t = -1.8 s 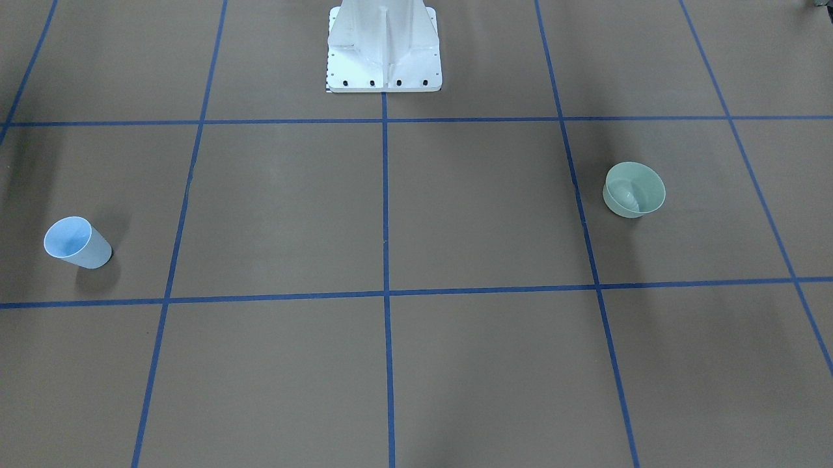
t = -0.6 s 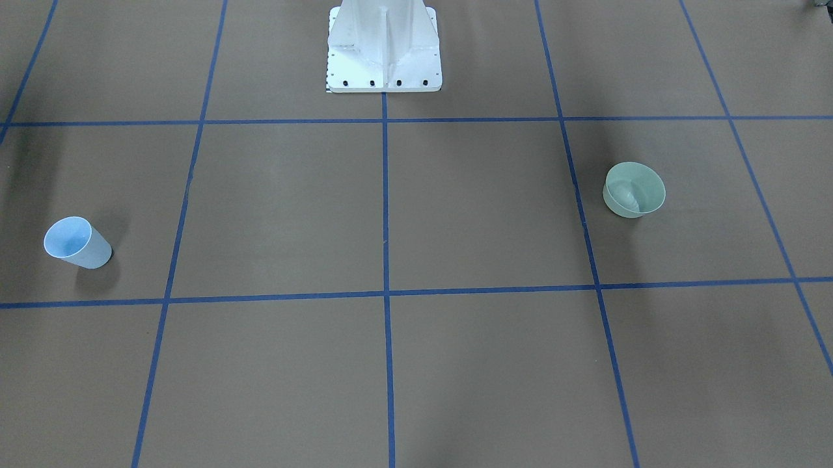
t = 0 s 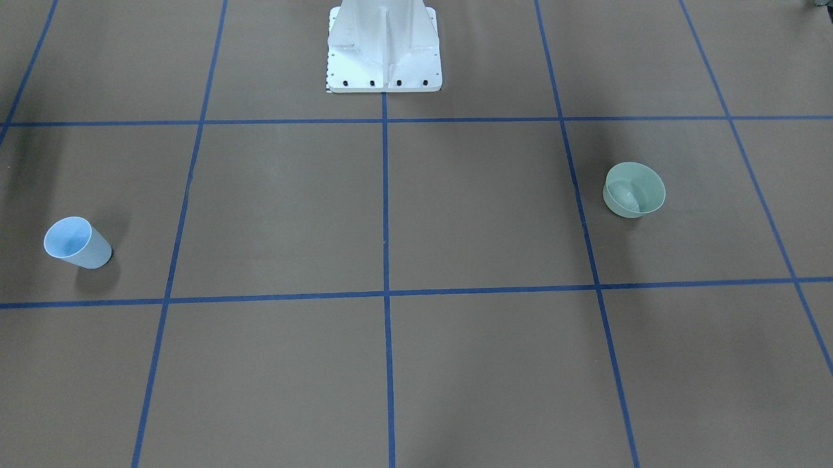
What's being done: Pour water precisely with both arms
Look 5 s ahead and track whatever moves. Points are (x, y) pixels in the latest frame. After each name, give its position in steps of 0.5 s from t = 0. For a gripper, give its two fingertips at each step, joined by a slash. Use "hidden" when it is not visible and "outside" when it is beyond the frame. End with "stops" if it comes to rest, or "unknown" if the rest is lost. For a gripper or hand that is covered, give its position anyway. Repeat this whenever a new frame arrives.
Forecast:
pale green bowl: (634, 190) (634, 190) (634, 190) (634, 190) (634, 190) (611, 189) (581, 188) (550, 188) (476, 198) (399, 209) (388, 210)
robot's left gripper: outside outside/(815, 199) (766, 220)/(723, 208) (690, 212)/(651, 201) (668, 197)/(637, 187) (654, 191)/(652, 190) (645, 190)/(644, 190) (602, 192)/(601, 192) (504, 198)/(503, 198) (428, 209)/(427, 209) (414, 208)/(412, 208)

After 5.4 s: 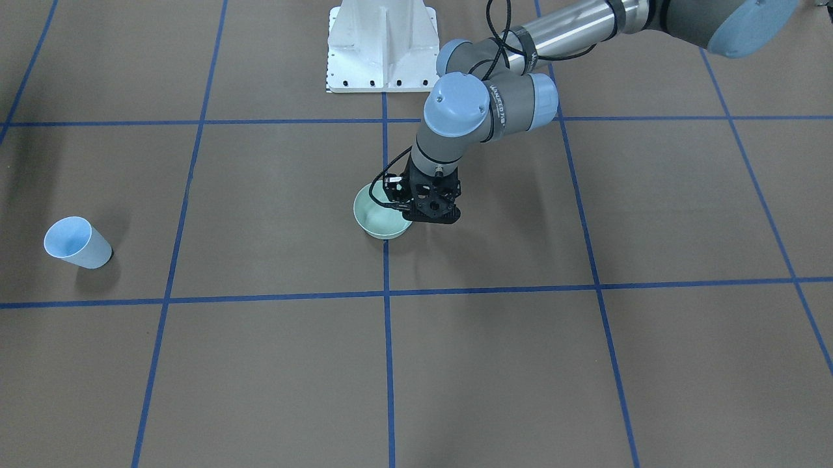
robot's left gripper: (418, 208)/(404, 207) (445, 210)/(400, 206) (540, 205)/(490, 197) (715, 219)/(658, 204) outside/(829, 196) outside stops
robot's right gripper: outside outside outside outside outside (28, 195)/outside (88, 217)/(45, 191) (112, 227)/(78, 196) (124, 237)/(96, 202) (111, 246)/(87, 209) (88, 266)/(68, 227)

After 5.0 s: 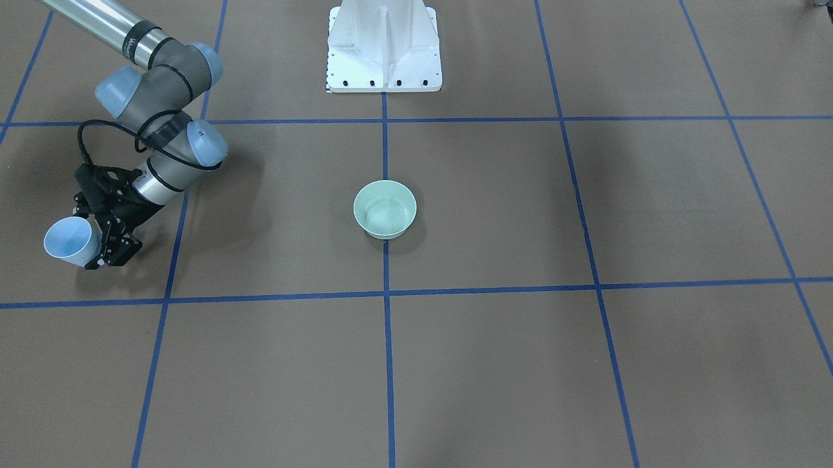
light blue cup: (78, 243) (71, 245) (65, 248) (68, 248) (121, 233) (173, 218) (227, 197) (280, 174) (304, 166) (326, 160) (347, 155)
robot's right gripper: (89, 265)/(70, 226) (74, 272)/(56, 233) (66, 273)/(51, 243) (64, 278)/(44, 248) (93, 266)/(63, 239) (186, 244)/(148, 229) (258, 220)/(217, 220) (310, 187)/(272, 200) (340, 155)/(310, 177) (350, 145)/(324, 169) (369, 151)/(341, 174)

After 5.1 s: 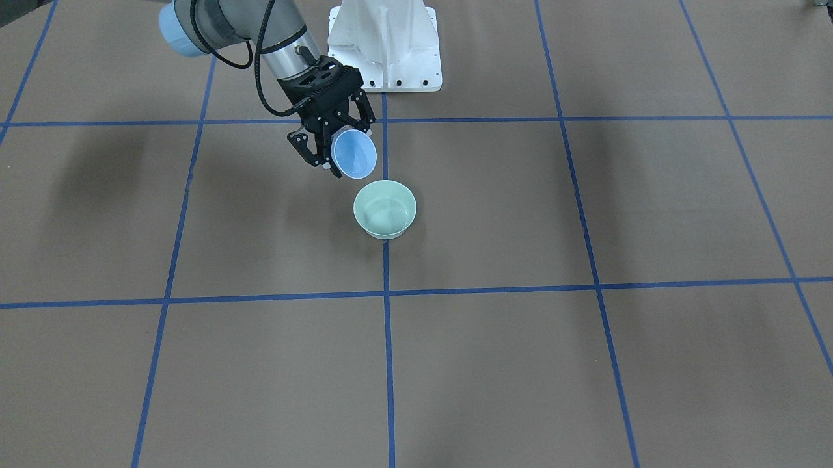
light blue cup: (351, 153) (356, 160) (361, 166) (365, 172) (365, 170) (371, 167) (379, 163) (387, 160) (375, 166) (352, 176) (284, 200)
robot's right gripper: (369, 153)/(341, 176) (370, 164)/(341, 184) (372, 172)/(343, 191) (376, 171)/(348, 190) (373, 166)/(346, 184) (375, 160)/(346, 178) (381, 162)/(354, 182) (405, 158)/(374, 179) (413, 168)/(377, 184) (391, 186)/(351, 194) (326, 219)/(285, 216)

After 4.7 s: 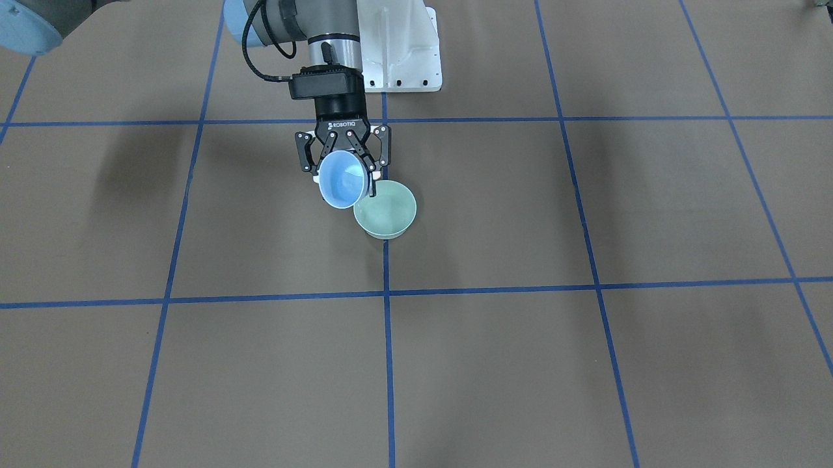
light blue cup: (344, 179) (249, 212) (155, 245) (86, 253) (76, 256) (74, 260) (72, 263) (75, 263) (80, 262) stops
robot's right gripper: (372, 197)/(331, 200) (291, 235)/(251, 228) (175, 272)/(139, 257) (96, 279)/(66, 259) (71, 289)/(43, 267) (64, 290)/(36, 268) (79, 289)/(43, 259) (97, 283)/(60, 255) (132, 261)/(94, 236) (168, 228)/(128, 204) (213, 221)/(169, 198)

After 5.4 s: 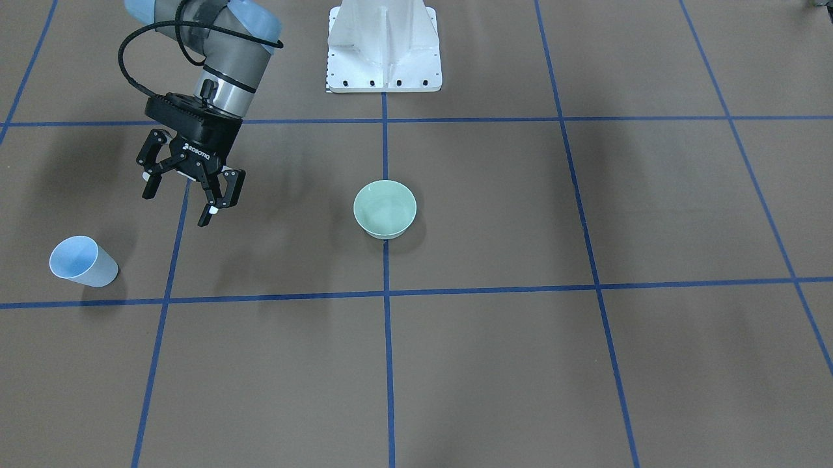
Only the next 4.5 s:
robot's left gripper: outside outside outside outside outside outside (829, 206)/(778, 204) (701, 218)/(650, 218) (580, 207)/(531, 208) (512, 203)/(466, 204)
robot's right gripper: (200, 225)/(150, 200) (145, 251)/(84, 227) (21, 264)/outside outside outside outside outside stops

